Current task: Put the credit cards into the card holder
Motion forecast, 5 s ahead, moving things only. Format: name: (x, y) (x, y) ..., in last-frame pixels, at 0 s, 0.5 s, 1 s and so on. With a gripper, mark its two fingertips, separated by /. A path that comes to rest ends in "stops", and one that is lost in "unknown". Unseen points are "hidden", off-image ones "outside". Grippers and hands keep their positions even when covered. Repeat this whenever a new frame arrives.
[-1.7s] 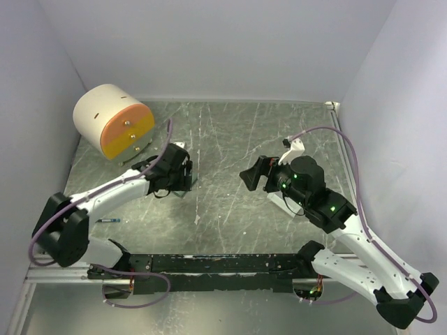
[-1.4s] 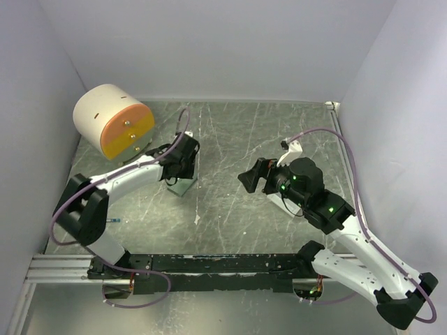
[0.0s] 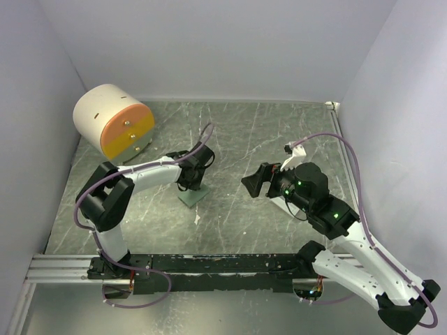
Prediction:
green card holder with blue sleeves: (193, 195) (197, 197) (207, 197) (215, 200) (219, 204) (213, 202) (213, 205) (211, 209) (208, 214) stops
robot's left gripper: (192, 188)/(195, 189) (194, 190)/(194, 190) (206, 185)/(206, 185) (213, 194)/(213, 194) (205, 198)/(205, 198) (205, 207)/(205, 207) (204, 207)/(204, 207) (191, 210)/(191, 210) (180, 210)/(180, 210) (172, 209)/(181, 207) (174, 197)/(187, 194)
robot's right gripper: (243, 179)/(265, 175) (242, 181)/(264, 178) (232, 195)/(246, 197) (221, 196)/(226, 197) (225, 200)/(229, 200) (230, 195)/(245, 195) (222, 200)/(234, 197) (222, 198)/(231, 196) (215, 203)/(222, 202) (208, 210)/(216, 210) (197, 212)/(204, 212)

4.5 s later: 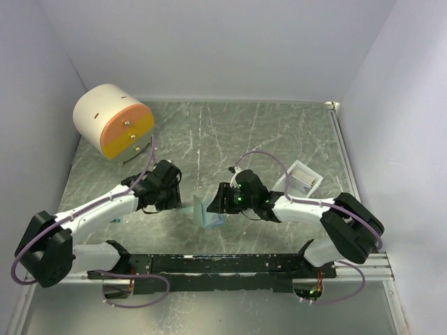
robot's left gripper: (171, 206)/(181, 205) (174, 197)/(188, 194) (177, 199)/(191, 195) (184, 206)/(191, 204) (186, 208)/(186, 208) (187, 209)/(187, 209) (188, 210)/(188, 210) (188, 210)/(188, 210) (188, 211)/(188, 211) (187, 212)/(188, 211) (183, 203)/(192, 200)
robot's right gripper: (207, 210)/(215, 210) (196, 212)/(203, 212) (188, 215)/(196, 213) (189, 219)/(197, 216) (202, 211)/(212, 209) (207, 211)/(221, 211) (210, 214)/(224, 213) (210, 213)/(221, 213) (205, 212)/(217, 211) (208, 213)/(216, 212) (213, 213)/(221, 213)

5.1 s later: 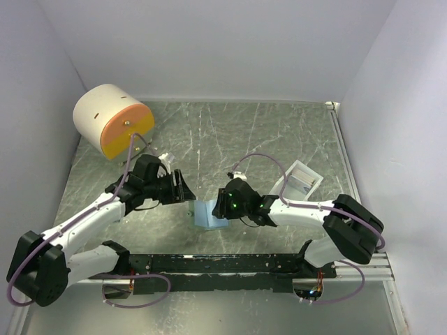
green card holder with blue sleeves: (210, 214) (210, 215) (210, 215) (208, 213) (204, 209) (203, 209) (203, 209) (203, 209) (205, 209) stops
white card box: (295, 188) (295, 188) (295, 188) (295, 188) (294, 188) (292, 187) (287, 186) stops
robot's left gripper: (184, 200)/(195, 197) (188, 209)/(199, 206) (193, 210)/(195, 210) (192, 206)/(192, 206) (190, 203)/(190, 203) (189, 203)/(189, 203) (188, 203)/(188, 203) (188, 202)/(188, 202) (190, 203)/(190, 203) stops
robot's right gripper: (213, 213)/(221, 212) (213, 212)/(221, 212) (216, 213)/(224, 213) (235, 177)/(246, 177) (269, 179)/(287, 186) (264, 180)/(275, 184) (259, 176)/(265, 178) (255, 172)/(266, 174) (280, 176)/(292, 173) (288, 180)/(299, 175) (290, 183)/(301, 177)

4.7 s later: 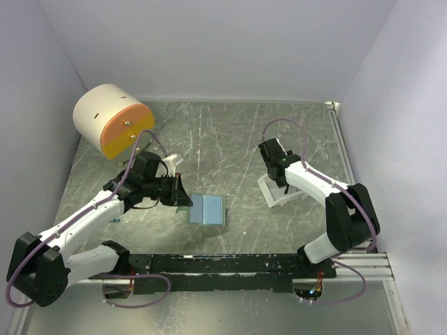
green card holder with blue sleeves: (207, 210) (207, 210) (207, 210) (207, 210) (207, 210) (208, 211) (211, 214) (212, 218) stops
white card box: (285, 186) (286, 185) (287, 184) (287, 184) (292, 181) (293, 180) (293, 180) stops
silver credit card: hidden hidden hidden hidden hidden hidden hidden (242, 179) (235, 183) (222, 187) (216, 185)
robot's left gripper: (192, 203)/(192, 203) (192, 203)/(192, 203) (192, 203)/(192, 203) (192, 203)/(192, 203) (192, 203)/(192, 203) (192, 205)/(192, 205) (196, 208)/(196, 208) (195, 215)/(196, 214) (182, 199)/(192, 197) (198, 193)/(203, 190) (201, 192)/(205, 191)
robot's right gripper: (289, 181)/(300, 175) (291, 183)/(300, 177) (296, 178)/(302, 175) (297, 176)/(301, 174) (293, 176)/(294, 175) (279, 169)/(280, 169) (268, 165)/(270, 165) (253, 172)/(254, 171) (238, 181)/(239, 181) (228, 185)/(228, 185) (222, 182)/(223, 182)

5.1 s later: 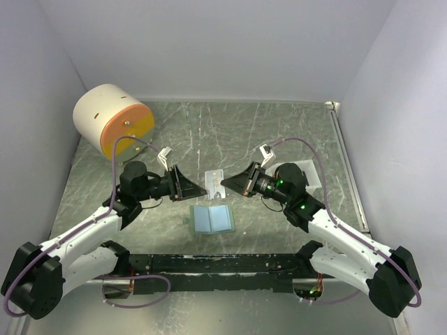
silver credit card: (214, 184) (213, 184) (208, 192) (204, 200) (200, 209) (203, 217) (205, 219) (206, 219) (207, 219) stops
silver credit card: hidden hidden hidden (229, 201) (229, 207) (229, 211) stops
robot's left gripper: (202, 193)/(205, 191) (205, 192)/(205, 192) (201, 195)/(201, 195) (197, 205)/(197, 205) (194, 213)/(194, 213) (198, 221)/(198, 221) (200, 223)/(200, 223) (201, 224)/(201, 224) (202, 224)/(202, 224) (201, 224)/(201, 224) (205, 225)/(205, 225)
robot's right gripper: (222, 182)/(222, 182) (221, 182)/(221, 182) (229, 183)/(230, 183) (236, 190)/(237, 190) (230, 205)/(231, 205) (234, 207)/(235, 208) (236, 210)/(236, 210) stops

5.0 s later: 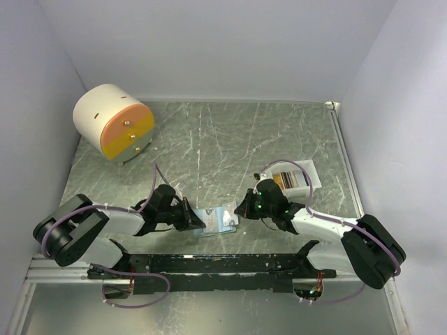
silver credit card: (210, 220) (212, 220) (216, 219) (219, 218) (220, 218) (220, 218) (224, 218) (226, 218) stops
silver credit card: (230, 214) (232, 215) (235, 215) (242, 214) (242, 214) (242, 215) (242, 216) (243, 215) (244, 212) (238, 209) (230, 211)
robot's left gripper: (205, 226)/(205, 226) (206, 224)/(206, 224) (205, 223)/(211, 220) (202, 220)/(210, 218) (206, 219)/(214, 216) (210, 219)/(218, 216) (216, 219)/(224, 216) (217, 219)/(224, 216) (204, 214)/(213, 211) (188, 215)/(198, 212) (193, 219)/(199, 217)
robot's right gripper: (236, 211)/(236, 211) (238, 212)/(238, 212) (240, 212)/(241, 212) (246, 209)/(247, 209) (246, 211)/(247, 211) (246, 211)/(246, 211) (245, 211)/(246, 211) (246, 212)/(247, 212) (248, 208)/(249, 208) (240, 203)/(240, 203) (232, 208)/(233, 208)

